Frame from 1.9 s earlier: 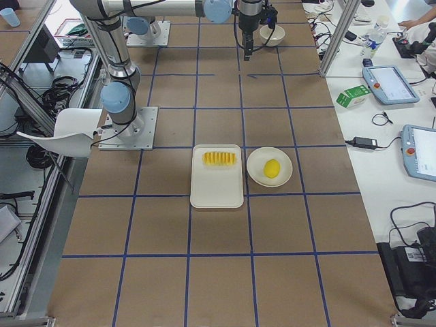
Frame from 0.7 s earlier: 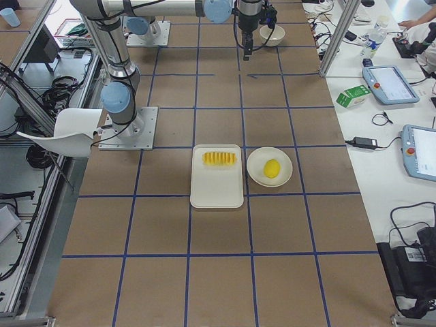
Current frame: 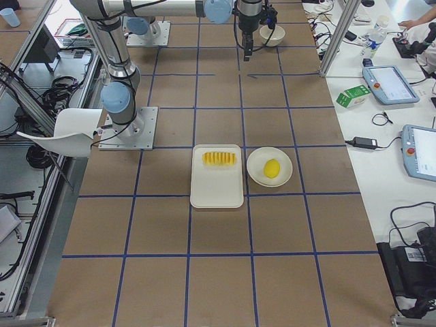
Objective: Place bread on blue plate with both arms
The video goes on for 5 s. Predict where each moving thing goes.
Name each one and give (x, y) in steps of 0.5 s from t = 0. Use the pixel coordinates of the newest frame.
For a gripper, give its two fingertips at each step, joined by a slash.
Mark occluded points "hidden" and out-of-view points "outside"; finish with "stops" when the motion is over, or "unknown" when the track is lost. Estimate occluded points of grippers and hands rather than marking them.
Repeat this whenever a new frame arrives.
ridged yellow bread: (219, 159) (219, 159) (219, 159) (219, 159) (219, 159) (219, 159) (219, 159) (219, 160) (219, 161) (223, 154) (227, 147)
robot's right gripper: (245, 46)/(246, 60) (245, 46)/(246, 61) (244, 51)/(246, 65) (241, 61)/(243, 75) (233, 97)/(234, 113) (225, 132)/(225, 149) (223, 148)/(224, 164) (220, 154)/(222, 171) (219, 156)/(221, 170) (219, 161)/(219, 164) (224, 152)/(224, 156)

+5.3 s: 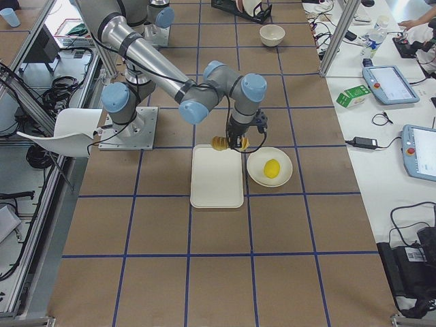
ridged yellow bread: (230, 143) (238, 109) (241, 87) (239, 73) (237, 60) (236, 54) (237, 56) (237, 57) (238, 61) stops
robot's left gripper: outside outside outside (245, 19)/(245, 19) (242, 49)/(242, 49) (242, 60)/(242, 60) (248, 51)/(245, 55) (242, 22)/(238, 29) outside/(238, 3) outside outside
robot's right gripper: (229, 146)/(230, 149) (241, 114)/(241, 117) (243, 81)/(244, 84) (242, 60)/(242, 62) (237, 55)/(237, 57) (236, 59)/(237, 61) (237, 62)/(238, 64) (238, 60)/(239, 62) (238, 59)/(240, 65) (239, 53)/(243, 66) (247, 45)/(251, 61)

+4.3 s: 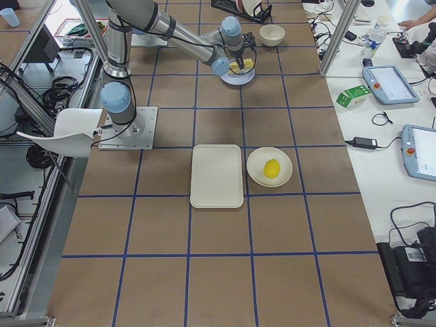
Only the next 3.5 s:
robot's right gripper: (238, 56)/(242, 67) (244, 48)/(248, 63) (251, 39)/(253, 56) (253, 40)/(254, 55) (246, 44)/(247, 58) (243, 47)/(244, 61) stops

